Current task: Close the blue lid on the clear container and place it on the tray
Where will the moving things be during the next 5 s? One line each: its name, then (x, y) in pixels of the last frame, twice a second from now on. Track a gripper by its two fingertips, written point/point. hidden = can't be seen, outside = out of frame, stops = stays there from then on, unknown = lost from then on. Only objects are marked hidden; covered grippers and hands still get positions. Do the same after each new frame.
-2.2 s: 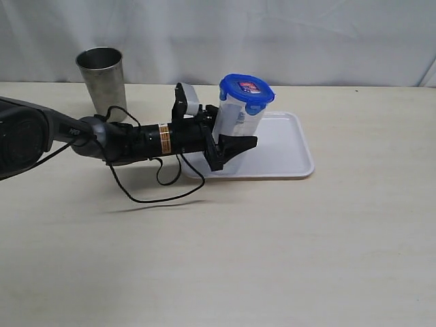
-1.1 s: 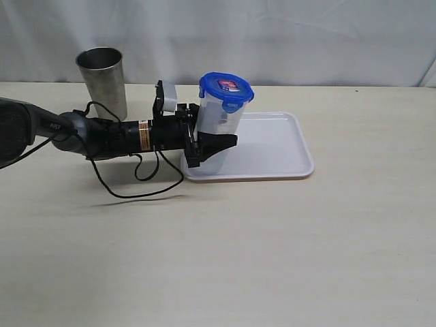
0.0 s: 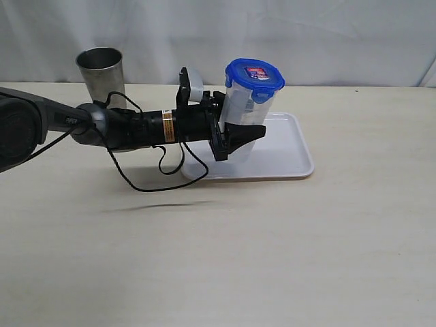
clear container with blue lid: (248, 108) (249, 109) (248, 109) (246, 110) (245, 112) (242, 108) (239, 104) (238, 106) (238, 108) stops
robot's left gripper: (257, 105)/(268, 129) (257, 105)/(268, 129) (257, 105)/(268, 129) (257, 105)/(268, 129) (258, 107)/(268, 131) (253, 117)/(264, 142) (249, 83)/(265, 105) (245, 100)/(261, 120) (247, 104)/(263, 124) (248, 112)/(262, 134) (235, 115)/(248, 142)
robot's right gripper: outside outside (350, 86)/(353, 86) (288, 88)/(290, 88) (272, 83)/(273, 83) (276, 87)/(277, 87) stops

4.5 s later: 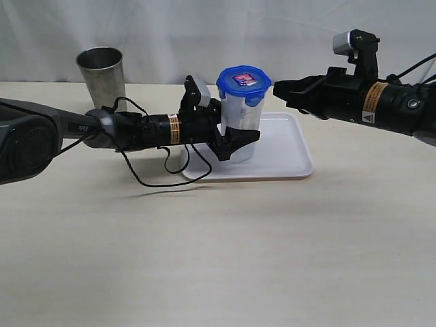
robot's left gripper: (248, 112)/(262, 134) (235, 115)/(248, 142) (207, 108)/(218, 132) (202, 129)/(202, 129) (174, 89)/(174, 89) (53, 60)/(53, 60) (60, 36)/(60, 36) (5, 5)/(5, 5) outside outside outside
robot's right gripper: (274, 86)/(276, 86) (275, 87)/(277, 87) (275, 88)/(276, 88) (275, 88)/(276, 88) (275, 87)/(276, 87) (309, 60)/(311, 60) (356, 19)/(358, 19) outside outside outside outside

